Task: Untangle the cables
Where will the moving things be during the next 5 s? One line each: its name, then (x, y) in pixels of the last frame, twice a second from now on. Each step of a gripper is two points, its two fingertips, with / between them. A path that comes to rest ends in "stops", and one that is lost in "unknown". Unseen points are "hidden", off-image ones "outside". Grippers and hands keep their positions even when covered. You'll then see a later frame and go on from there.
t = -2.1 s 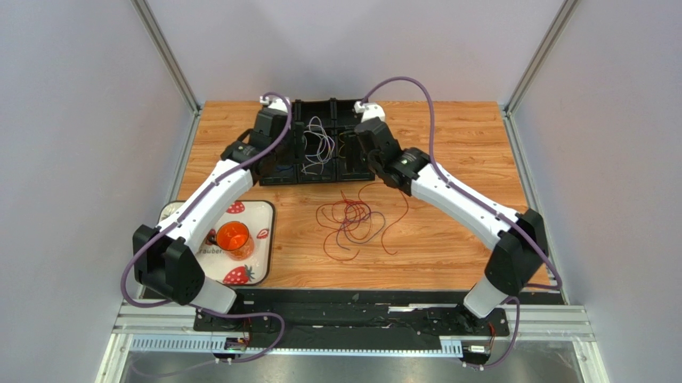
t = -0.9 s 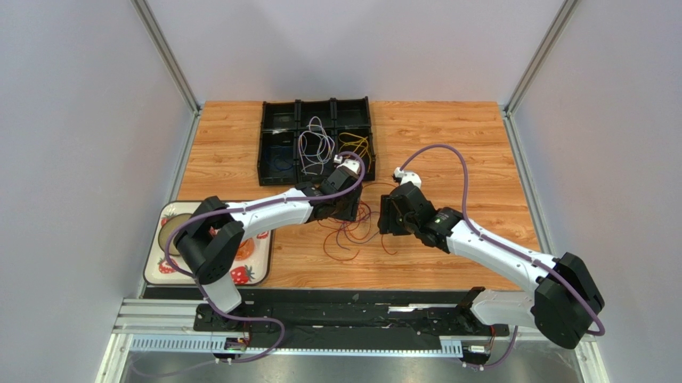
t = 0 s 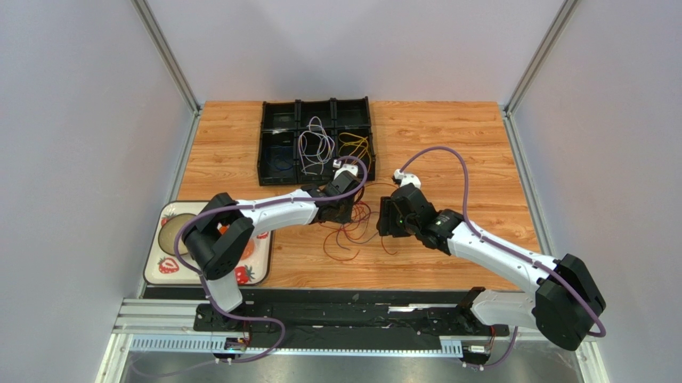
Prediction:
red cable: (343, 217) (341, 216) (336, 196) (327, 172) (332, 185) (324, 178) (315, 175) (313, 174) (304, 166) (273, 133) (229, 113)
orange-red cable: (362, 223) (360, 221) (360, 220) (360, 220) (360, 220) (360, 217) (361, 217) (362, 217) (366, 217) (385, 214) (392, 215)
blue cable: (360, 227) (358, 226) (357, 229) (357, 229) (355, 229) (350, 228) (347, 229) (348, 229) (353, 231) (373, 231) (383, 233)
robot's left gripper: (344, 216)/(344, 216) (338, 193)/(338, 193) (336, 166)/(336, 166) (309, 140)/(309, 140) (325, 156)/(325, 156) (312, 153)/(312, 153) (303, 157)/(303, 157) (299, 157)/(299, 157) (284, 144)/(284, 144) (232, 91)/(232, 91) (216, 71)/(216, 71)
robot's right gripper: (378, 226)/(393, 225) (366, 228)/(381, 225) (356, 223)/(371, 220) (355, 222)/(370, 218) (345, 232)/(359, 229) (321, 242)/(335, 236) (314, 236)/(328, 229) (322, 236)/(326, 234) (330, 240)/(330, 239) (358, 231)/(358, 231) (364, 228)/(365, 228)

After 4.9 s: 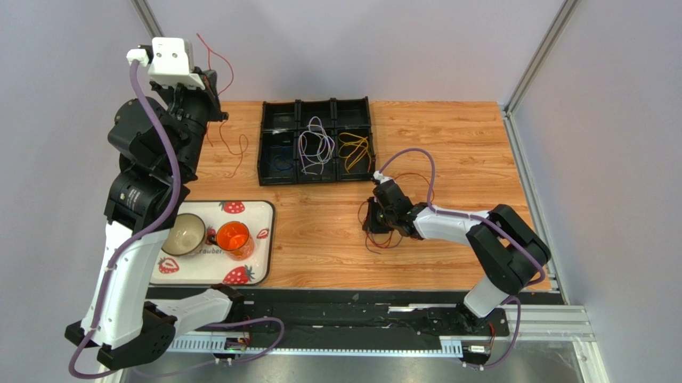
red cable: (224, 112) (256, 112) (260, 100) (278, 119) (275, 129) (278, 137) (280, 144) (279, 149) stops
orange-red cable: (392, 215) (392, 215) (392, 215) (392, 215) (392, 215) (392, 215) (392, 215) (392, 215) (395, 215) (393, 212) (378, 198)
blue cable: (383, 233) (383, 233) (383, 233) (383, 233) (383, 233) (384, 234) (385, 234) (385, 234) (385, 234) (382, 224) (366, 202)
robot's left gripper: (213, 72)/(213, 72) (231, 69)/(231, 69) (244, 59)/(244, 59) (252, 69)/(252, 69) (252, 74)/(252, 74) (267, 102)/(267, 102) (270, 119)/(270, 119) (273, 135)/(273, 135) (256, 131)/(270, 128) (241, 102)/(264, 96) (265, 132)/(287, 129)
robot's right gripper: (365, 227)/(365, 227) (364, 228)/(364, 228) (363, 230)/(363, 230) (362, 232)/(363, 232) (363, 233)/(363, 233) (363, 234)/(364, 234) (365, 236)/(365, 236) (366, 236)/(366, 236) (367, 235)/(367, 235) (364, 213)/(364, 213) (357, 156)/(357, 156)

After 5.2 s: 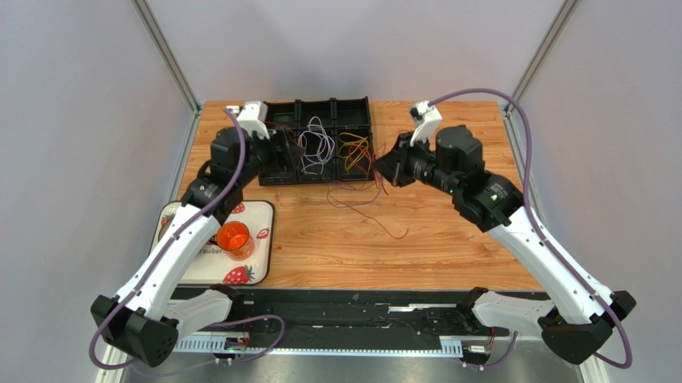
orange-red cable: (372, 191) (359, 228) (368, 236) (368, 236) (365, 231) (363, 224) (317, 160) (318, 183) (311, 196) (297, 220) (294, 239)
blue cable: (358, 193) (367, 234) (371, 234) (373, 234) (371, 234) (367, 233) (351, 233) (347, 234) (347, 234) (346, 235) (341, 240)
robot's left gripper: (279, 150)/(303, 150) (313, 216)/(333, 223) (332, 239)/(351, 247) (348, 235)/(365, 242) (355, 234)/(359, 235) (351, 195)/(351, 195) (311, 120)/(311, 120) (326, 144)/(326, 144) (300, 160)/(300, 160) (277, 183)/(277, 183) (264, 213)/(264, 213)
robot's right gripper: (371, 164)/(371, 164) (368, 211)/(368, 211) (374, 206)/(374, 206) (381, 217)/(382, 217) (380, 216)/(380, 216) (373, 218)/(390, 216) (372, 232)/(388, 231) (358, 247)/(374, 244) (343, 234)/(369, 231) (342, 229)/(363, 226) (350, 228)/(350, 228)

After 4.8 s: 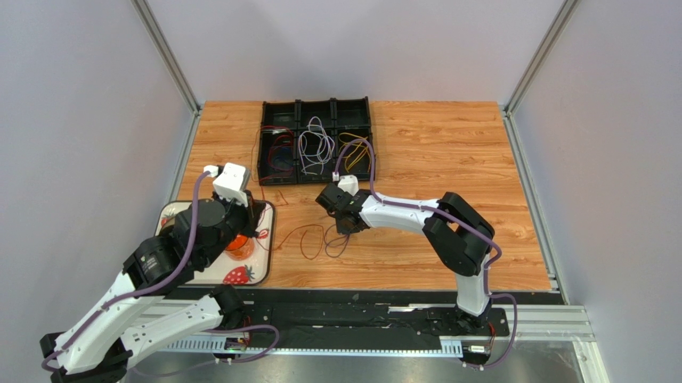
orange-red cable: (293, 236) (296, 245) (296, 245) (296, 245) (296, 245) (296, 245) (296, 245) (298, 246) (303, 249) (306, 252) (308, 253)
blue cable: (339, 239) (344, 241) (353, 215) (346, 134) (349, 111) (353, 121) (349, 133) (348, 137) stops
robot's left gripper: (265, 203)/(265, 203) (267, 226)/(267, 226) (266, 225)/(266, 225) (266, 225)/(266, 225) (268, 226)/(268, 226) (269, 226)/(269, 226) (269, 226)/(269, 226) (271, 226)/(271, 226) (316, 227)/(316, 227) (325, 233)/(325, 233) (321, 232)/(327, 234)
robot's right gripper: (349, 228)/(350, 228) (356, 229)/(357, 229) (361, 184)/(361, 184) (363, 112)/(363, 112) (365, 76)/(365, 76) (360, 115)/(361, 115) (359, 136)/(360, 136) (358, 137)/(374, 136) (390, 181)/(409, 180) (391, 204)/(410, 204) (391, 203)/(409, 203)

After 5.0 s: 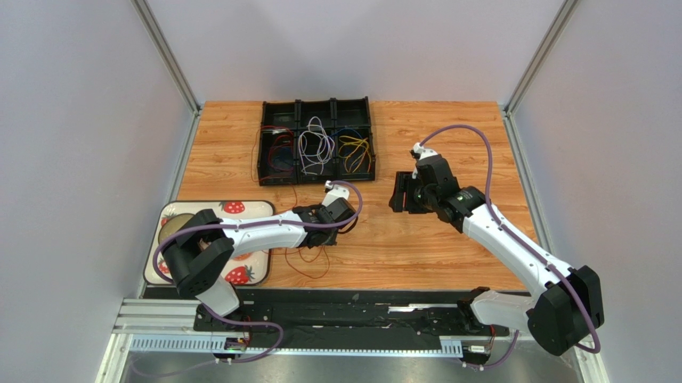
orange-red cable: (308, 253) (308, 253) (309, 252) (302, 209) (282, 131) (262, 97) (255, 94) (266, 102) (274, 119) (286, 125) (292, 138)
robot's left gripper: (321, 232)/(327, 234) (322, 237)/(328, 238) (324, 241)/(324, 241) (311, 185)/(311, 185) (278, 105)/(278, 105) (257, 56)/(257, 56) (260, 49)/(260, 49) (257, 54)/(257, 54) (268, 89)/(268, 89) (292, 93)/(292, 93) (307, 134)/(307, 134)
robot's right gripper: (390, 204)/(409, 204) (389, 205)/(407, 204) (388, 205)/(406, 205) (389, 206)/(406, 205) (389, 207)/(406, 207) (389, 209)/(405, 208) (388, 212)/(405, 211) (388, 214)/(404, 213) (384, 215)/(400, 214) stops

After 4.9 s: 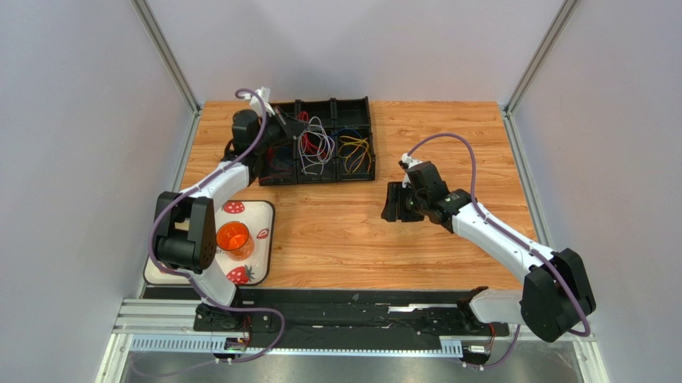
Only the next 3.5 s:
orange-red cable: (293, 137) (284, 146) stops
robot's left gripper: (309, 124)/(309, 124) (282, 130)/(282, 130) (283, 131)/(283, 131) (278, 131)/(278, 131) (273, 135)/(281, 132) (260, 119)/(281, 112) (251, 145)/(277, 140) (248, 206)/(274, 204)
robot's right gripper: (382, 216)/(397, 215) (381, 216)/(396, 216) (381, 216)/(396, 215) (380, 218)/(395, 217) (378, 217)/(393, 216) (377, 217)/(392, 215) (377, 210)/(393, 208) (381, 202)/(396, 200)

